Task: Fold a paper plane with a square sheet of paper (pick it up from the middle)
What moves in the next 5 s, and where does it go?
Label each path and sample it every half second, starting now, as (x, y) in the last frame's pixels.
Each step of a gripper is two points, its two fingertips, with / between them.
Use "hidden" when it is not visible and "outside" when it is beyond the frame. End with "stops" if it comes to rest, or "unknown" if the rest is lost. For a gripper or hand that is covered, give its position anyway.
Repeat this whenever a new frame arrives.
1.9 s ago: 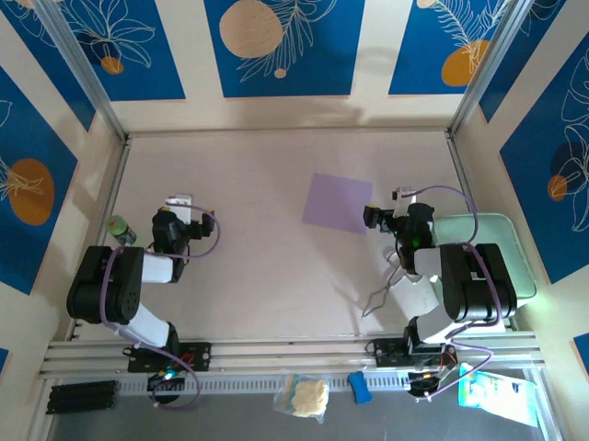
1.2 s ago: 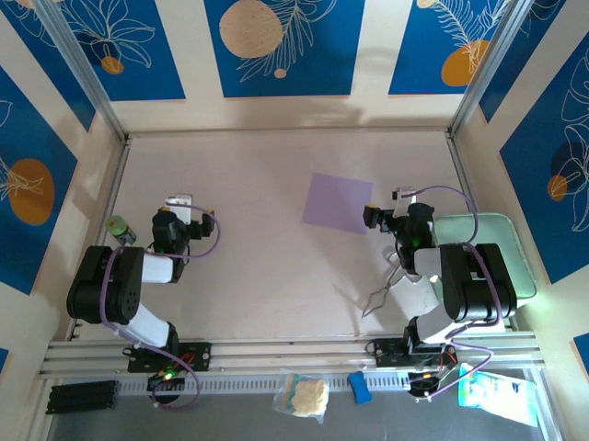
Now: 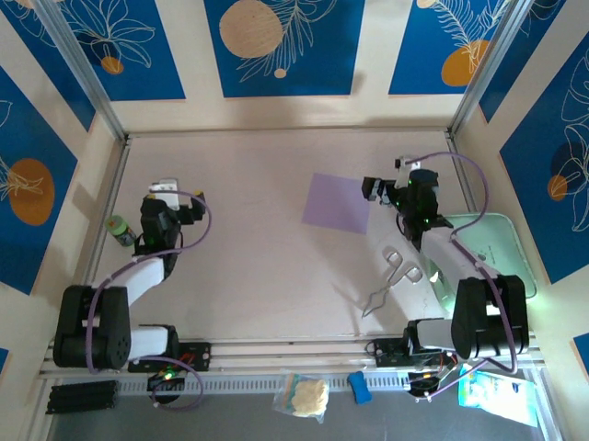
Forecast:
purple paper sheet: (338, 203) (338, 203) (323, 212) (308, 221) (290, 239) (278, 255) stops
robot's left gripper: (163, 194)/(196, 193) (178, 187)/(203, 175) (192, 196)/(214, 184) (195, 203)/(218, 190) (197, 206)/(219, 193) (226, 219)/(253, 207) (258, 246)/(289, 244) (265, 252)/(292, 252) stops
robot's right gripper: (370, 180)/(401, 181) (337, 183)/(362, 194) (327, 186)/(351, 198) (308, 202)/(334, 212) (264, 245)/(292, 249) (307, 205)/(334, 216) (338, 213)/(365, 226) stops

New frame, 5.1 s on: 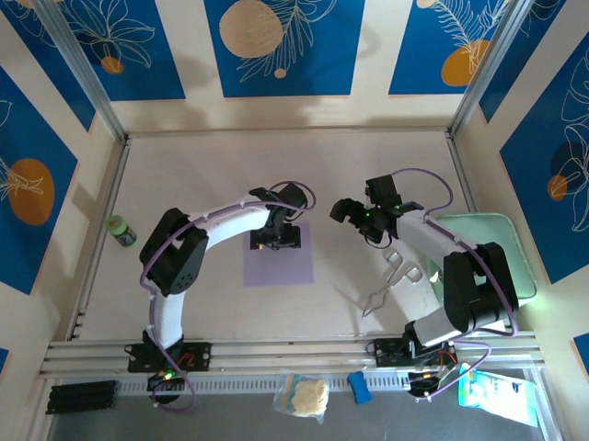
purple paper sheet: (279, 255) (279, 255) (281, 253) (292, 242) (296, 238) (294, 241) (291, 244) (287, 245) (282, 245) stops
robot's left gripper: (263, 246)/(290, 246) (264, 251)/(289, 251) (266, 251)/(288, 251) (280, 244)/(290, 242) (289, 231)/(296, 228) (281, 238)/(288, 235) (274, 243)/(284, 240) (265, 246)/(285, 242) (264, 247)/(277, 246) stops
robot's right gripper: (337, 216)/(362, 230) (336, 217)/(362, 231) (336, 218)/(362, 232) (334, 213)/(356, 227) (321, 214)/(337, 224) (304, 237)/(307, 238) (301, 247)/(303, 247) (300, 247)/(301, 247) (302, 233)/(310, 237) (307, 237)/(315, 241) (289, 244)/(292, 246)

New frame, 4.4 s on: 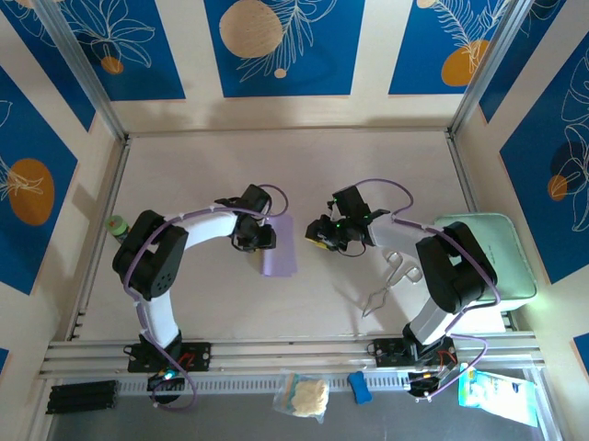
robot's left gripper: (263, 248)/(272, 247) (264, 248)/(272, 248) (260, 247)/(277, 245) (258, 253)/(277, 249) (257, 253)/(270, 252) (257, 253)/(270, 253) (257, 254)/(270, 253) (256, 255)/(270, 254) (256, 255)/(270, 255) (256, 254)/(270, 254) (259, 237)/(272, 234)
robot's right gripper: (308, 237)/(316, 241) (291, 242)/(294, 244) (290, 248)/(293, 249) (289, 247)/(293, 249) (295, 227)/(303, 232) (304, 230)/(312, 235) (303, 231)/(311, 236) (292, 245)/(295, 247) (287, 245)/(289, 246) stops

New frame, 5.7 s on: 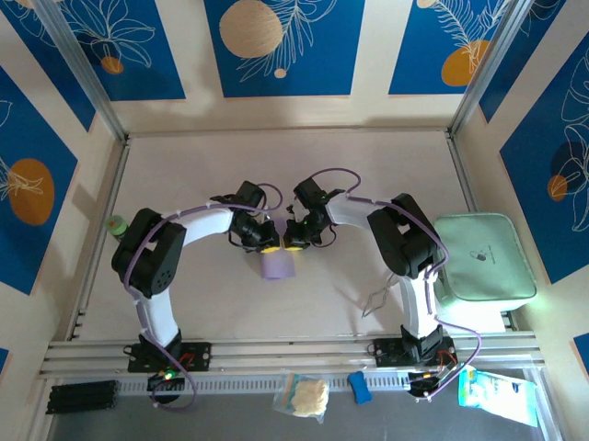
robot's left gripper: (276, 249)/(278, 248) (271, 253)/(273, 253) (253, 257)/(255, 256) (266, 245)/(268, 244) (259, 246)/(261, 244) (264, 237)/(266, 236) (260, 236)/(262, 234) (251, 226)/(253, 225) (263, 226)/(265, 225) (242, 217)/(244, 216) (263, 229)/(265, 228)

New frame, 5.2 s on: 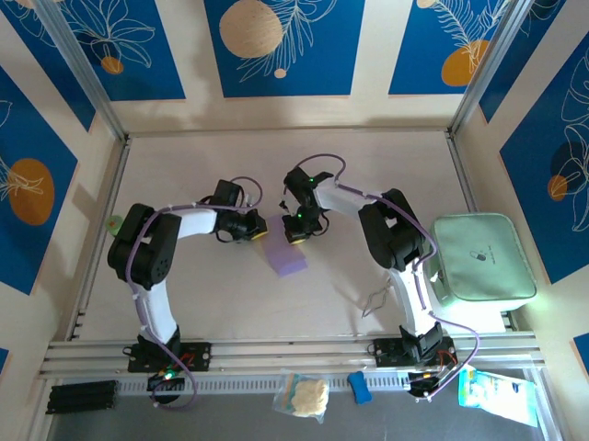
robot's left gripper: (266, 233)/(268, 232) (266, 231)/(268, 230) (267, 230)/(268, 230) (270, 227)/(271, 226) (270, 225)/(275, 223) (276, 248)/(279, 247) (276, 252)/(278, 251) (276, 252)/(278, 251) (279, 248)/(283, 247) (279, 257)/(282, 256) (276, 269)/(279, 268)

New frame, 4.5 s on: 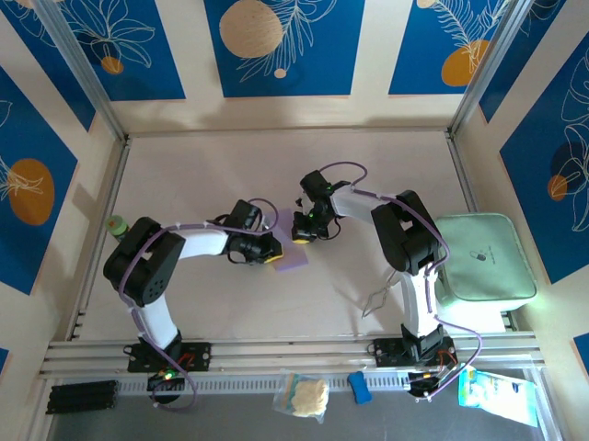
robot's left gripper: (279, 257)/(282, 256) (276, 269)/(278, 268) (282, 263)/(285, 262) (269, 276)/(272, 275) (270, 240)/(275, 238) stops
robot's right gripper: (297, 242)/(297, 242) (297, 242)/(297, 242) (297, 243)/(297, 243) (297, 242)/(298, 242) (295, 237)/(301, 239) (305, 242)/(317, 248) (302, 244)/(313, 250) (300, 252)/(308, 256) (298, 256)/(306, 259) (300, 259)/(305, 261) (299, 254)/(303, 257)

